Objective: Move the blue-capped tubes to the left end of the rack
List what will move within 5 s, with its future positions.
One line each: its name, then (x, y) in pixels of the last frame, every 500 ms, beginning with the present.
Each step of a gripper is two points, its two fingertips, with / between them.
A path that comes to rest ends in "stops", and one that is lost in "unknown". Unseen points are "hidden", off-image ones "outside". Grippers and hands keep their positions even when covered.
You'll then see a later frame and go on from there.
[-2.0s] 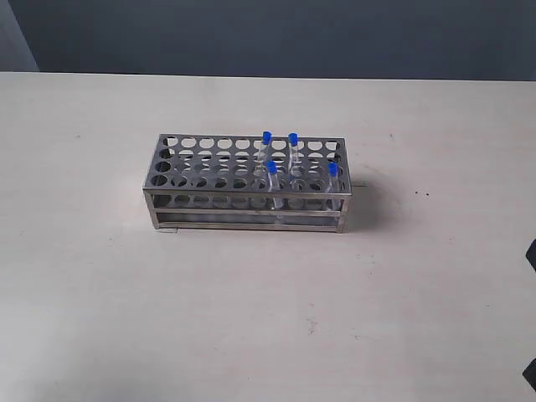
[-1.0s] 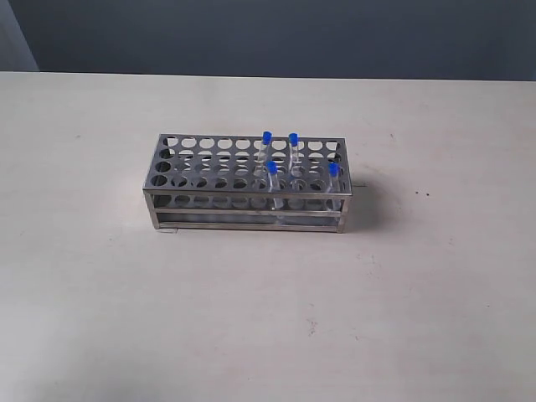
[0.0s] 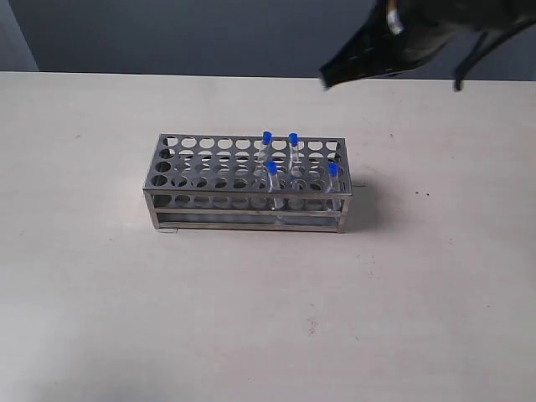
blue-capped clear test tube: (276, 191) (276, 191) (276, 191) (240, 153) (186, 123) (154, 117) (165, 132) (173, 147) (173, 148) stops
robot's right gripper: (364, 66)/(364, 65) (257, 164)/(286, 142) (254, 188)/(273, 174) (239, 146)/(249, 138) (136, 71)/(147, 62) (136, 100)/(146, 93) (133, 108)/(143, 102) (148, 122)/(157, 116) (160, 127)/(170, 122) (159, 140)/(185, 129) (197, 125)/(221, 110)

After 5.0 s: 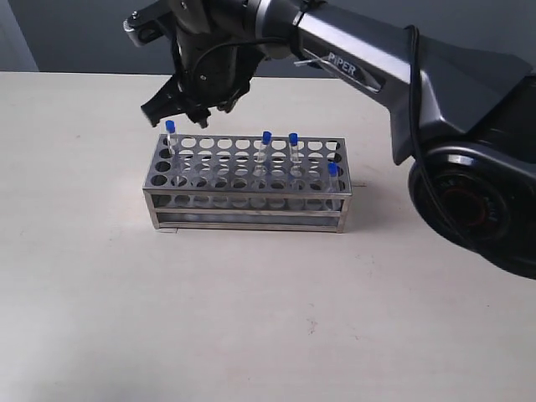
blue-capped clear test tube: (261, 161) (262, 161) (261, 162) (261, 140) (208, 115) (176, 118) (166, 138) (168, 159) (169, 166) stops
robot's right gripper: (197, 125)/(221, 110) (250, 151)/(272, 136) (250, 159)/(266, 150) (247, 126)/(258, 121) (215, 89)/(226, 83) (157, 108)/(168, 102) (151, 128)/(162, 123) (145, 153)/(160, 146) (146, 139)/(174, 127) (257, 125)/(281, 108) (270, 147)/(292, 132)

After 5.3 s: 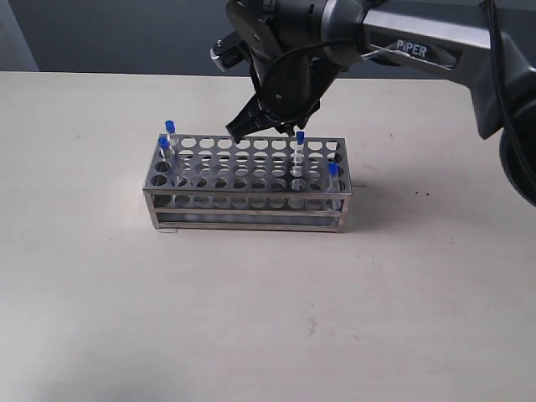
blue-capped clear test tube: (298, 161) (298, 163) (298, 165) (298, 165) (299, 157) (300, 143) (232, 127) (170, 137) (165, 146) (164, 152) (162, 157)
robot's right gripper: (281, 136)/(291, 130) (286, 143)/(303, 134) (278, 159)/(306, 144) (282, 166)/(310, 151) (287, 165)/(296, 160) (288, 140)/(298, 135) (262, 101)/(273, 96) (142, 126)/(153, 121) (152, 132)/(163, 127) (155, 151)/(165, 146) (143, 152)/(154, 148)

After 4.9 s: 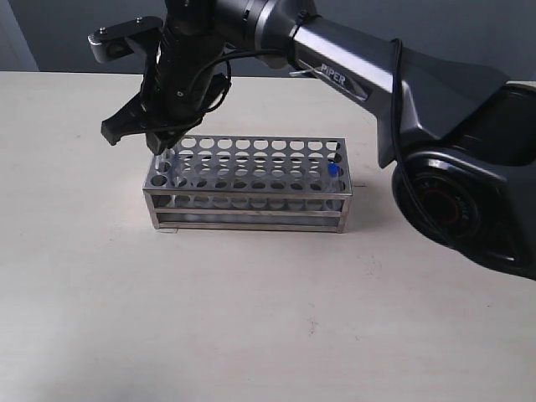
blue-capped clear test tube: (162, 157) (160, 156) (159, 156) (160, 159) (161, 164) (162, 169) (164, 176) stops
robot's right gripper: (143, 152)/(154, 148) (137, 150)/(147, 145) (135, 154)/(145, 148) (136, 159)/(146, 153) (135, 164)/(144, 157) (140, 175)/(148, 169) (140, 178)/(149, 171) (130, 169)/(154, 154) (134, 158)/(159, 143) (155, 75)/(182, 58) (284, 127)/(309, 110)

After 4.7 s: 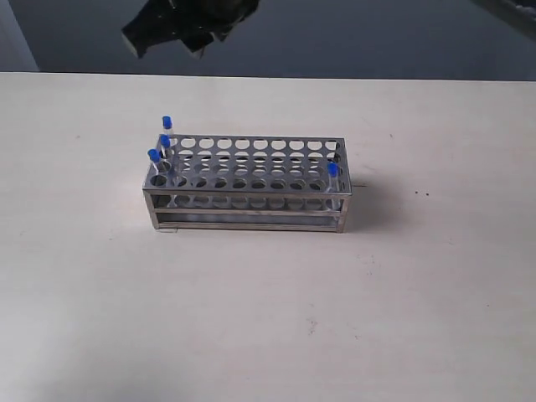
blue-capped clear test tube: (334, 191) (334, 191) (334, 191) (334, 191) (330, 183) (314, 148) (225, 127) (157, 160) (161, 171) (163, 181) (165, 189)
robot's right gripper: (185, 55)/(213, 38) (308, 166)/(333, 149) (305, 174)/(329, 159) (313, 185)/(328, 174) (317, 166)/(327, 159) (311, 125)/(322, 120) (220, 101)/(231, 96) (139, 136)/(149, 129) (146, 156)/(155, 149) (147, 174)/(157, 167) (144, 184)/(172, 165)

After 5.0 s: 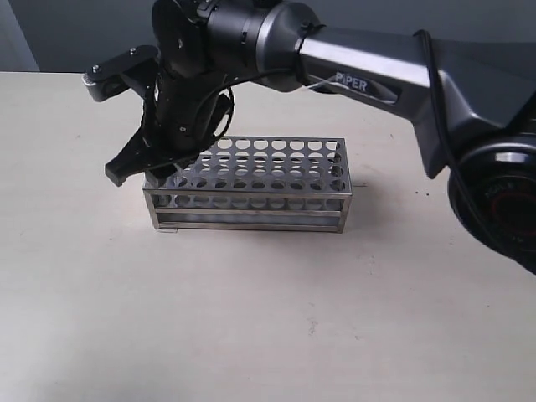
robot's right gripper: (144, 184)/(172, 165) (136, 143)/(166, 127) (106, 34)/(106, 34) (27, 46)/(27, 46) outside outside (521, 259)/(521, 259) outside stops

